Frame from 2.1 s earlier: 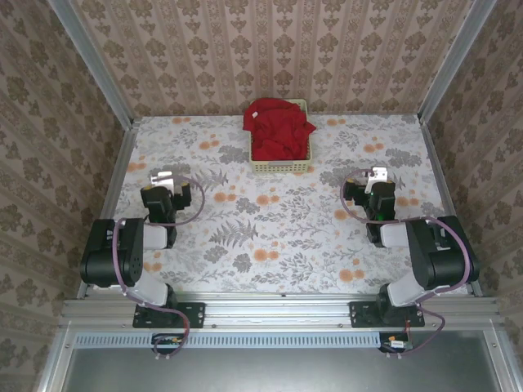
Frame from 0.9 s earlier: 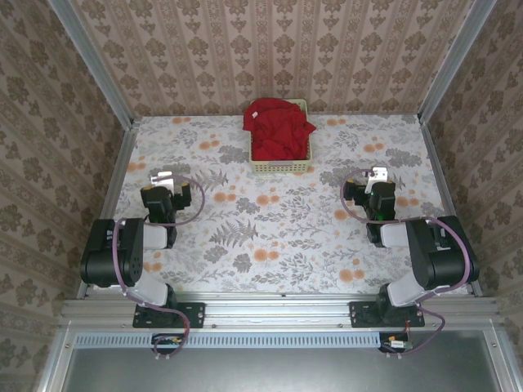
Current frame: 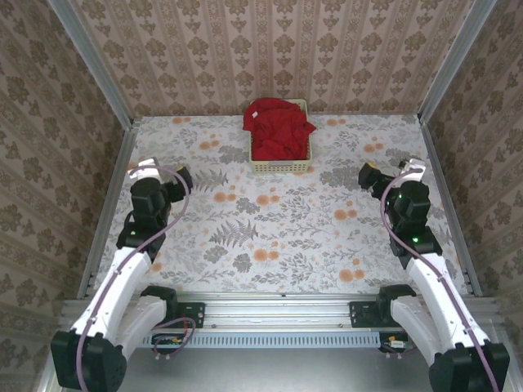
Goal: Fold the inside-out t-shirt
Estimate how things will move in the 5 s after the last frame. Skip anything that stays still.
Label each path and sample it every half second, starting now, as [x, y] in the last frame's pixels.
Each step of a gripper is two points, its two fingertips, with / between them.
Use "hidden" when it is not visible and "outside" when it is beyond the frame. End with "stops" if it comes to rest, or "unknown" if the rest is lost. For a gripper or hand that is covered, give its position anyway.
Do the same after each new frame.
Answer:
red t-shirt: [278, 129] [278, 129] [278, 129] [278, 129] [316, 133] [355, 138] [381, 136] [387, 126] [379, 104] [346, 126] [307, 159]
pale green plastic basket: [279, 136] [279, 136] [279, 136] [279, 136] [320, 140] [361, 145] [387, 146] [392, 145] stops
robot's left gripper: [149, 179]/[179, 169] [166, 200]/[191, 187] [189, 195]/[215, 186] [189, 198]/[215, 189] [187, 195]/[213, 187] [184, 195]/[210, 186] [180, 197]/[207, 189] [178, 199]/[205, 190] [177, 198]/[204, 189] [174, 201]/[201, 192] [184, 213]/[211, 206]
robot's right gripper: [370, 163]/[399, 172] [342, 163]/[369, 171] [280, 140]/[308, 140] [270, 140]/[295, 138] [301, 148]/[309, 148] [359, 160]/[366, 162] [398, 153]/[403, 155] [395, 113]/[397, 114] [388, 81]/[390, 81] [300, 84]/[304, 83] [296, 190]/[318, 185]

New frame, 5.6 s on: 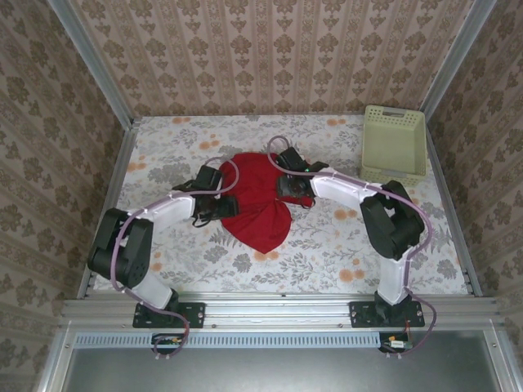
red t-shirt: [261, 198] [262, 194] [259, 197] [258, 203] [258, 203] [255, 202] [245, 203] [243, 201] [277, 178] [268, 206] [263, 215]
robot's left gripper: [216, 214]/[234, 211] [219, 192]/[219, 192] [186, 144]/[186, 144] [194, 170]/[213, 170] [258, 218]/[280, 231] [263, 228]/[263, 228] [205, 202]/[205, 202] [200, 203]/[200, 203] [192, 150]/[192, 150] [194, 214]/[197, 214] [192, 221]/[216, 220]
robot's right gripper: [283, 188]/[301, 187] [298, 168]/[299, 168] [320, 151]/[321, 151] [313, 168]/[330, 168] [331, 203]/[350, 206] [329, 200]/[346, 205] [306, 200]/[321, 202] [312, 201]/[313, 201] [372, 133]/[373, 133] [295, 201]/[311, 198] [325, 200]/[346, 202]

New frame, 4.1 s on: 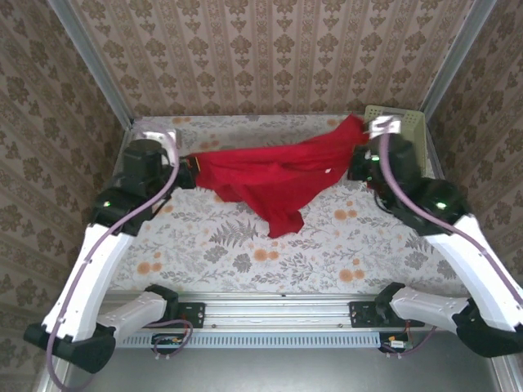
red t-shirt: [285, 172] [263, 215] [264, 215] [264, 215] [264, 215] [263, 214] [264, 210] [270, 192] [271, 198] [270, 211] [269, 204]
robot's left gripper: [194, 161]/[194, 161] [188, 215]/[198, 212] [199, 225]/[222, 225] [196, 227]/[212, 224] [202, 221]/[202, 221] [199, 221]/[199, 221] [197, 215]/[197, 215] [175, 169]/[175, 169] [175, 217]/[175, 217] [175, 214]/[175, 214] [173, 206]/[173, 206]
robot's right gripper: [359, 147]/[360, 147] [293, 199]/[313, 195] [329, 205]/[349, 207] [322, 212]/[340, 217] [318, 207]/[336, 209] [310, 221]/[322, 222] [318, 209]/[319, 209] [372, 162]/[372, 162] [354, 222]/[355, 222] [331, 223]/[350, 226] [346, 208]/[347, 208]

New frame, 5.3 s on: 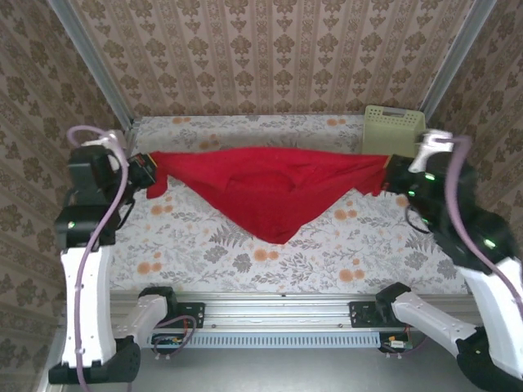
red t-shirt: [267, 182] [288, 197] [276, 212] [268, 219] [269, 218] [269, 217] [269, 212] [269, 212] [269, 209] [273, 203] [274, 202]
robot's left gripper: [149, 160]/[149, 160] [121, 151]/[121, 151] [177, 146]/[177, 146] [180, 165]/[195, 156] [228, 170]/[248, 168] [239, 175]/[248, 176] [223, 135]/[230, 133] [198, 165]/[213, 162] [211, 230]/[226, 228] [225, 223]/[244, 222] [267, 241]/[285, 259]
robot's right gripper: [393, 156]/[394, 156] [473, 147]/[474, 147] [374, 92]/[375, 92] [326, 112]/[343, 114] [315, 155]/[334, 158] [305, 184]/[324, 189] [306, 195]/[325, 200] [303, 200]/[324, 202] [313, 231]/[333, 236] [322, 195]/[341, 202] [339, 221]/[360, 231]

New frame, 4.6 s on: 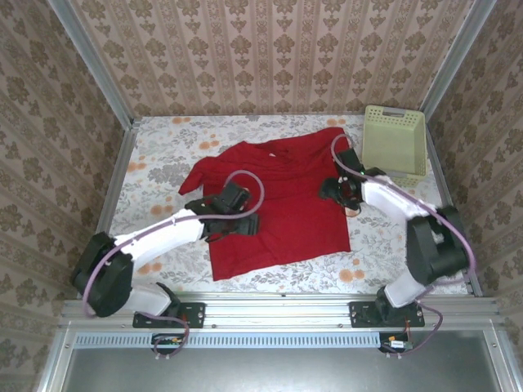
red t-shirt: [274, 202] [274, 202] [274, 202] [273, 201] [273, 199] [274, 196] [275, 193] [276, 190] [277, 187] [278, 183] [274, 185]
robot's left gripper: [232, 221]/[253, 224] [269, 245]/[286, 265] [266, 245]/[279, 262] [272, 247]/[274, 250] [279, 228]/[279, 228] [280, 223]/[280, 223] [281, 218]/[281, 218] [281, 204]/[281, 204] [274, 181]/[274, 181] [274, 175]/[274, 175] [275, 165]/[275, 165]
robot's right gripper: [324, 194]/[344, 201] [341, 228]/[362, 239] [339, 230]/[361, 242] [331, 238]/[354, 247] [298, 251]/[319, 250] [275, 251]/[293, 242] [270, 237]/[286, 228] [270, 210]/[290, 204] [269, 185]/[294, 183] [270, 173]/[296, 175] [264, 168]/[289, 170]

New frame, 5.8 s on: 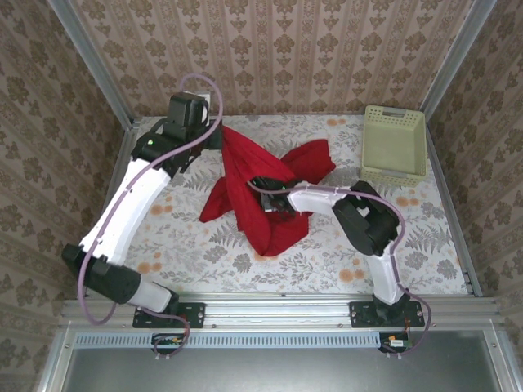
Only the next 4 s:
red t-shirt: [266, 192] [266, 201] [266, 210] [265, 215] [256, 209] [253, 208] [257, 212] [260, 216] [263, 219]
robot's left gripper: [215, 129]/[215, 129] [189, 162]/[189, 162] [207, 194]/[225, 192] [244, 209]/[258, 211] [223, 177]/[223, 177] [226, 193]/[226, 193] [226, 199]/[226, 199] [201, 192]/[201, 192] [230, 207]/[249, 209]
robot's right gripper: [274, 199]/[275, 199] [271, 214]/[271, 214] [274, 212]/[275, 212] [268, 217]/[268, 217] [291, 212]/[292, 212] [297, 220]/[312, 217] [282, 216]/[292, 213] [301, 192]/[302, 192] [297, 219]/[298, 219]

